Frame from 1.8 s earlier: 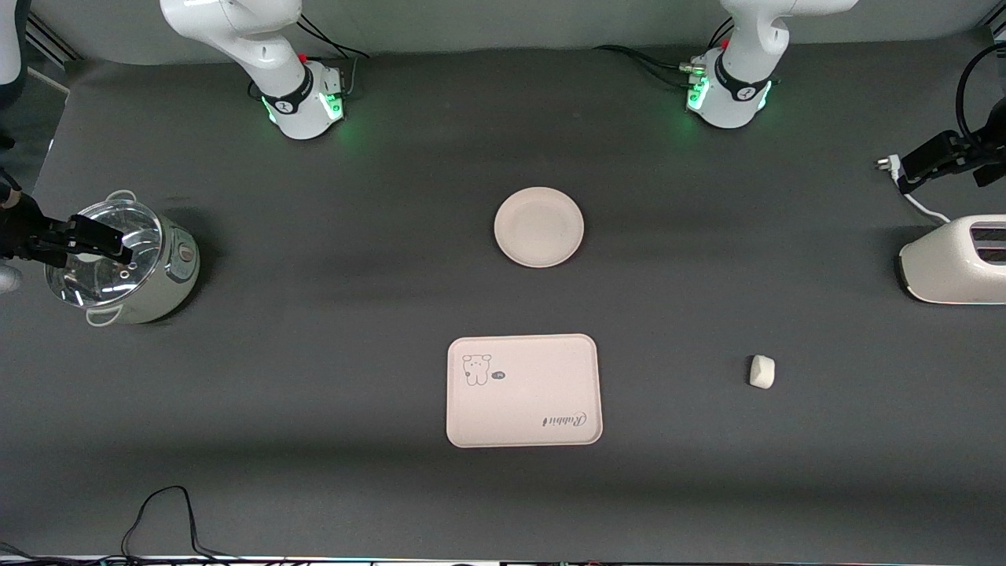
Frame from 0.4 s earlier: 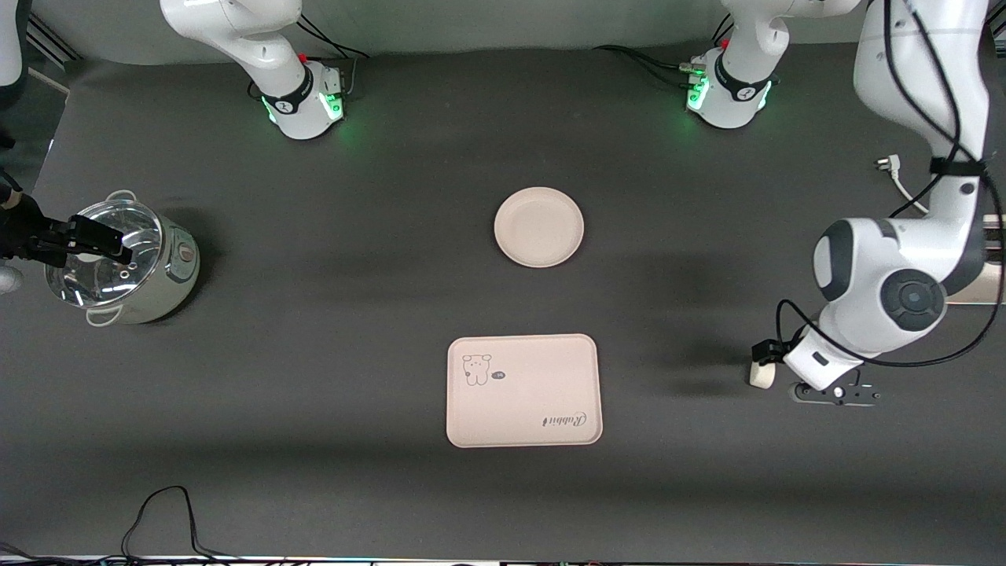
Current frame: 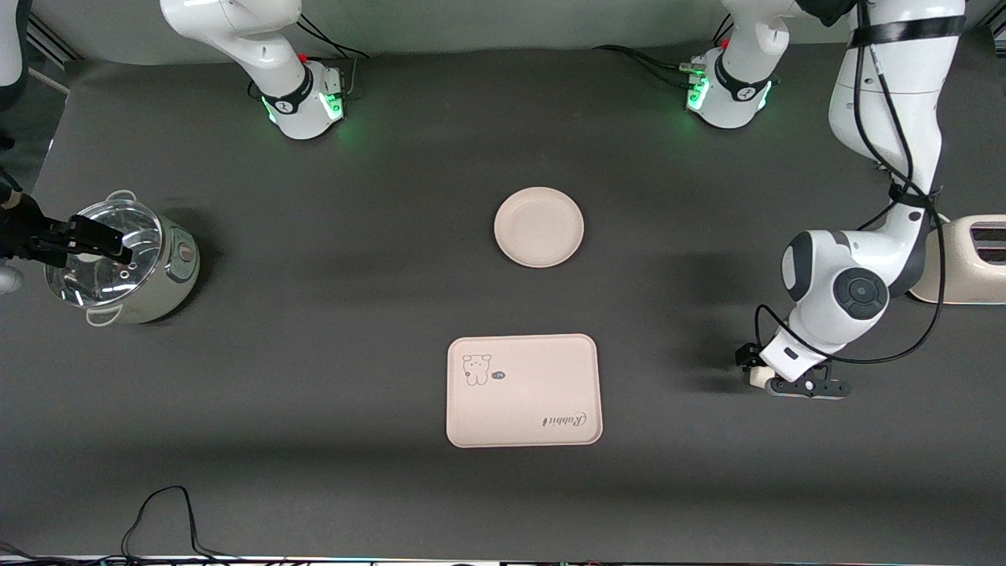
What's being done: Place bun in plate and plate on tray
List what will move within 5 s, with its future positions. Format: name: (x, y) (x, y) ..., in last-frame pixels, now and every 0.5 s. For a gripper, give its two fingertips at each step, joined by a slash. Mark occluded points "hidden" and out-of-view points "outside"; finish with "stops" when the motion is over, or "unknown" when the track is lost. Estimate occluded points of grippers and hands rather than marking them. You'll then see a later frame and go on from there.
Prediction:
small white bun: (762, 371) (762, 371) (767, 371) (689, 308) hidden (541, 223) (541, 223) (541, 223) hidden (541, 223) (541, 223)
robot's left gripper: (745, 368)/(790, 370) (747, 373)/(779, 375) (764, 371)/(770, 372) (700, 303)/(704, 303) (571, 251)/(575, 251) (539, 222)/(542, 222) (531, 227)/(548, 226) (521, 225)/(559, 222) (522, 244)/(562, 242) (578, 269)/(625, 269) (740, 269)/(799, 268)
robot's right gripper: (67, 261)/(127, 259) (67, 261)/(127, 259) (67, 261)/(127, 259) (67, 261)/(128, 259) (68, 261)/(128, 259) (73, 260)/(132, 258) (99, 245)/(157, 244) (128, 231)/(186, 229) (131, 230)/(188, 229) (190, 227)/(247, 225) (361, 186)/(416, 186)

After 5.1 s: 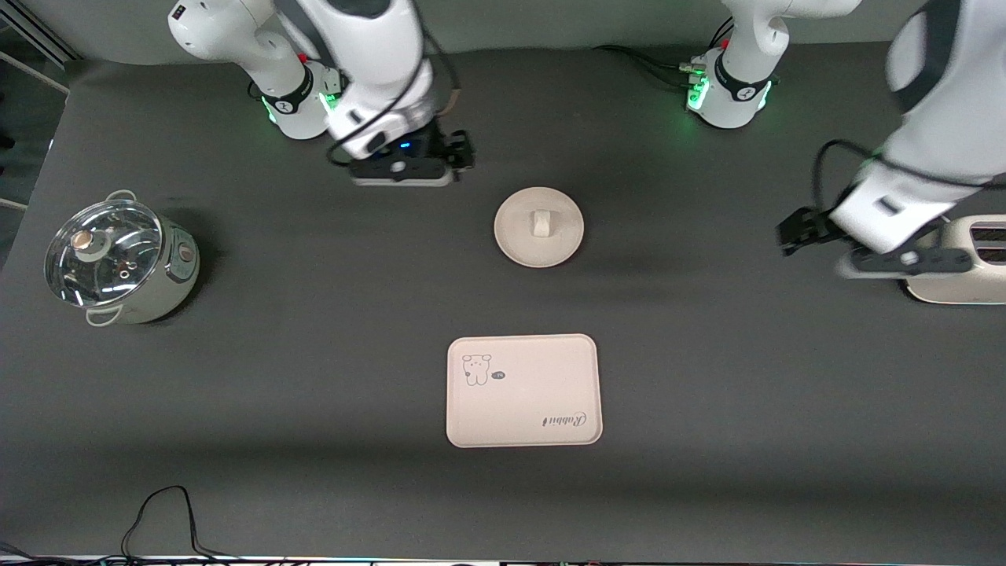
small white bun: (541, 223) (541, 223) (541, 223) (541, 223) (541, 223) (543, 223) (546, 227) (550, 234) (556, 226) (552, 243) (535, 309)
round cream plate: (539, 226) (539, 226) (539, 226) (539, 226) (539, 226) (541, 226) (543, 232) (547, 241) (556, 234) (551, 251) (533, 320)
robot's left gripper: (782, 253)/(845, 252) (850, 207)/(918, 208) (814, 220)/(879, 225) (805, 219)/(869, 224) stops
robot's right gripper: (396, 177)/(451, 178) (481, 172)/(535, 170) (476, 215)/(522, 211) (463, 232)/(503, 228) (474, 236)/(512, 234) (489, 236)/(505, 236) (499, 235)/(501, 235) (503, 239)/(505, 238) (506, 244)/(508, 243) (501, 244)/(503, 243) (479, 321)/(480, 321)

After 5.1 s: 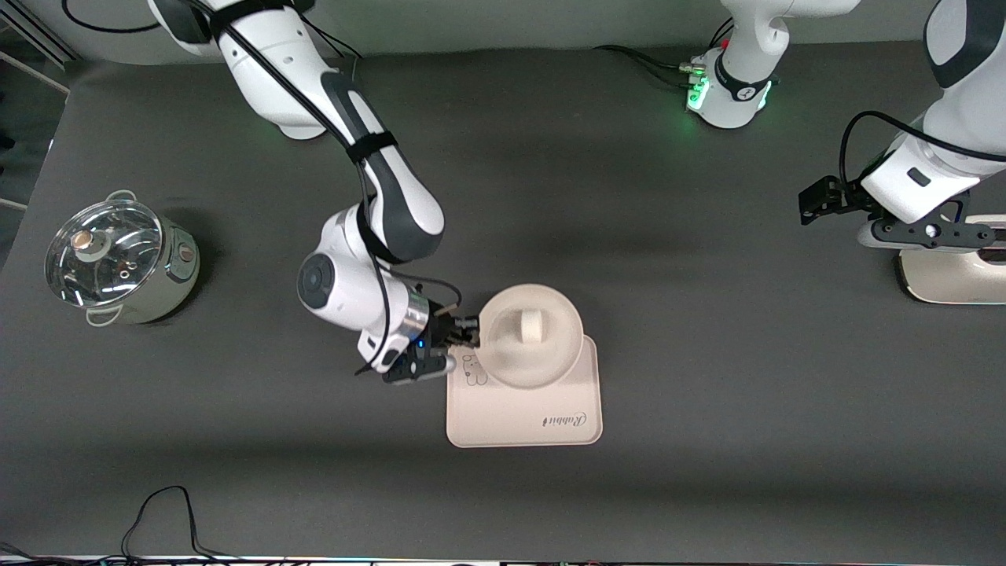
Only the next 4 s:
small white bun: (531, 325) (530, 379) stops
round cream plate: (528, 336) (527, 393) stops
robot's left gripper: (806, 219)/(868, 223) (805, 219)/(867, 223) (805, 219)/(867, 223) (804, 219)/(866, 223) (822, 221)/(884, 223) (829, 221)/(892, 223) stops
robot's right gripper: (475, 343)/(477, 342) (473, 400)/(475, 400) (479, 398)/(481, 398) (474, 397)/(496, 396) (393, 360)/(443, 359) (204, 257)/(262, 259) (69, 225)/(131, 225) (67, 238)/(126, 239) (67, 238)/(126, 239)

